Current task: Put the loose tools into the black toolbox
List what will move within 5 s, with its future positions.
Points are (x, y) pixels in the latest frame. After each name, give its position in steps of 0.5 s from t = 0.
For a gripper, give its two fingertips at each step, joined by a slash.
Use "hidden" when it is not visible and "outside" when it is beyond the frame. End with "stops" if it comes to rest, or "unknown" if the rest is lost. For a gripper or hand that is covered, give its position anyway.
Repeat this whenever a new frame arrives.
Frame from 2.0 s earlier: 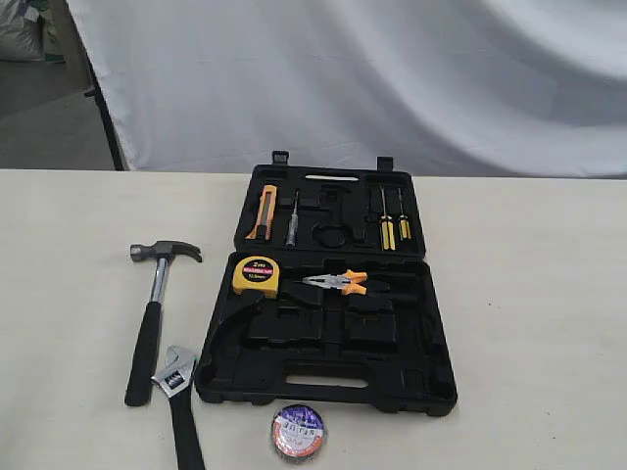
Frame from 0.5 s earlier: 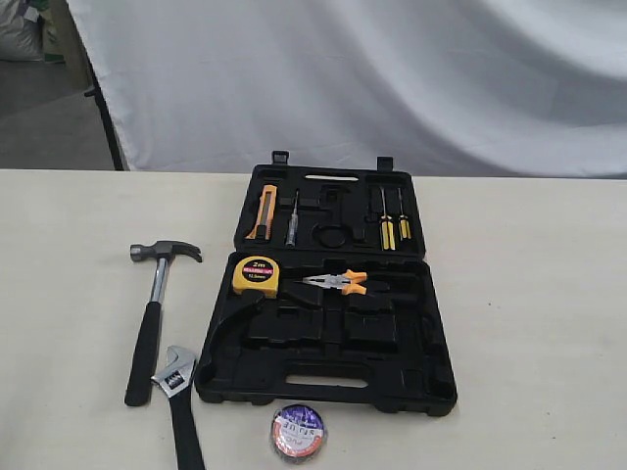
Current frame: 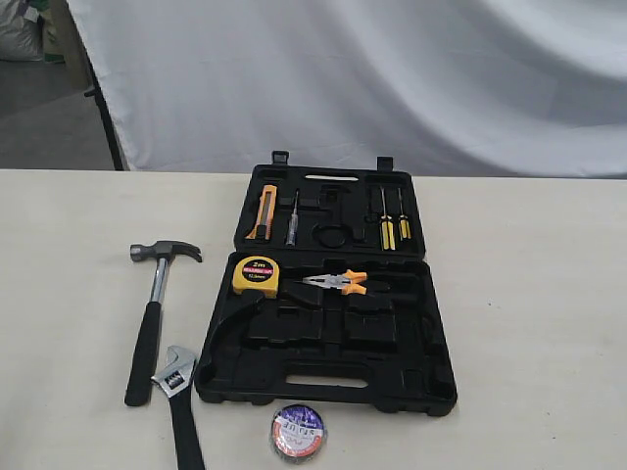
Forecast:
robot's right gripper: outside outside outside (595, 396)/(595, 396) (505, 376)/(505, 376) (383, 373)/(395, 370) (277, 427)/(332, 394) (272, 436)/(323, 398) (264, 461)/(329, 408) (266, 462)/(309, 423) (256, 446)/(301, 405)

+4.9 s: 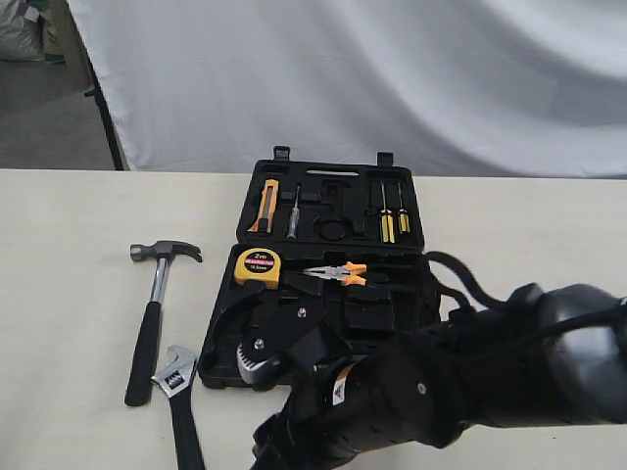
roll of electrical tape: hidden (257, 346) hidden hidden hidden hidden hidden (339, 224) (337, 224) (335, 224) (341, 224)
robot's right gripper: (262, 463)/(306, 422) (235, 366)/(284, 330) (280, 242)/(323, 226) (307, 203)/(343, 195) (312, 224)/(344, 217) (315, 227)/(347, 220) (314, 228)/(351, 219) (312, 190)/(355, 180) (331, 218)/(339, 216) (335, 221)/(336, 221) (312, 209)/(355, 207)

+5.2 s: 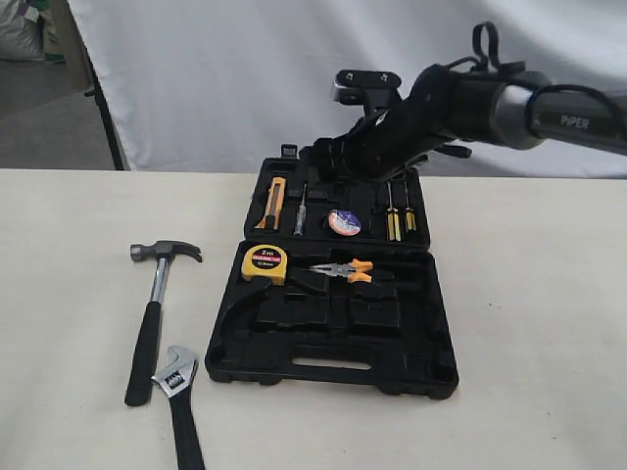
adjustable wrench: (180, 409) (180, 409) (180, 409) (180, 409) (180, 409) (180, 409) (180, 409) (182, 419) (184, 433) hidden hidden
robot's right gripper: (312, 179)/(357, 176) (234, 222)/(280, 202) (146, 285)/(197, 248) (131, 331)/(181, 288) (134, 397)/(181, 343) (127, 391)/(171, 336) (149, 399)/(187, 343) (154, 411)/(184, 366) outside/(173, 453) outside/(180, 461) outside/(178, 451)

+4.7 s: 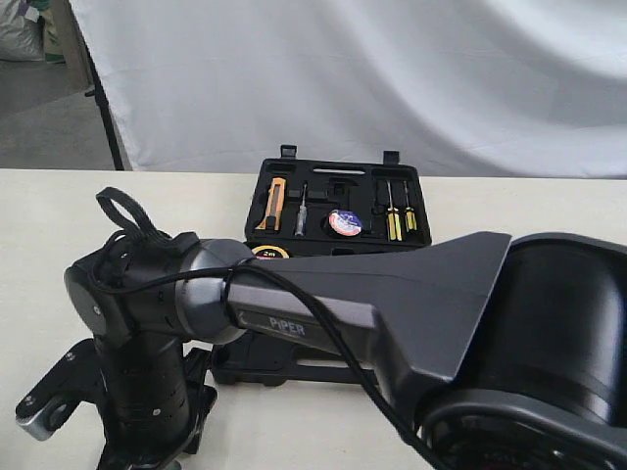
adjustable wrench: hidden hidden (168, 467) (175, 465) (187, 465) (205, 466) (216, 467) (216, 467) (216, 467) (247, 456) (278, 444)
robot's right gripper: outside/(181, 456) outside/(184, 444) outside/(176, 441) (136, 459)/(180, 410) (137, 466)/(178, 418) outside/(197, 436) outside/(196, 422) (164, 423)/(221, 354) outside/(239, 409) outside/(230, 440) (201, 464)/(227, 422)

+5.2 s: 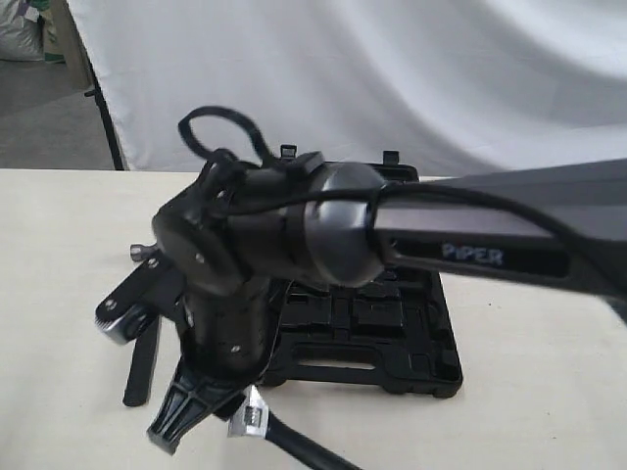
adjustable wrench: (291, 440) (378, 353) (373, 342) (363, 316) (362, 311) (360, 306) (359, 301) (359, 296) (359, 291) (358, 295) (357, 300)
robot's right gripper: (217, 412)/(244, 373) (321, 304)/(347, 280) (311, 297)/(331, 271) (295, 296)/(309, 269) (287, 292)/(300, 264) (285, 294)/(296, 266) (291, 301)/(300, 273) (296, 303)/(300, 274) (292, 304)/(296, 275) (287, 303)/(294, 275) (285, 305)/(295, 273)

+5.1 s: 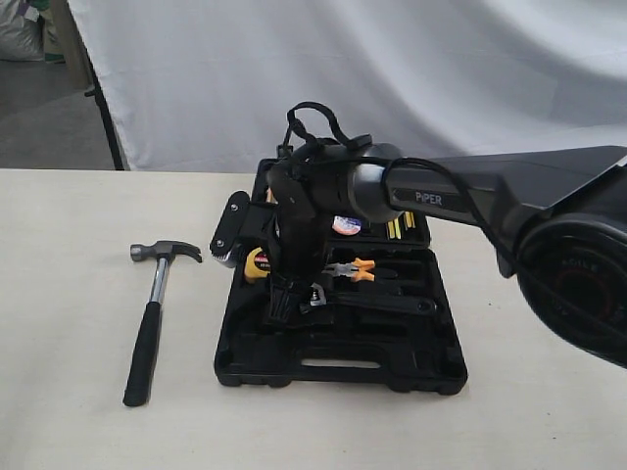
robot's right gripper: (286, 307)/(298, 268) (294, 213)/(315, 172) (373, 242)/(374, 242) (383, 290)/(383, 290) (382, 302)/(382, 302) (377, 299)/(377, 299) (376, 300)/(376, 300) (363, 271)/(363, 271) (352, 298)/(352, 298) (331, 278)/(331, 278) (226, 295)/(237, 286)

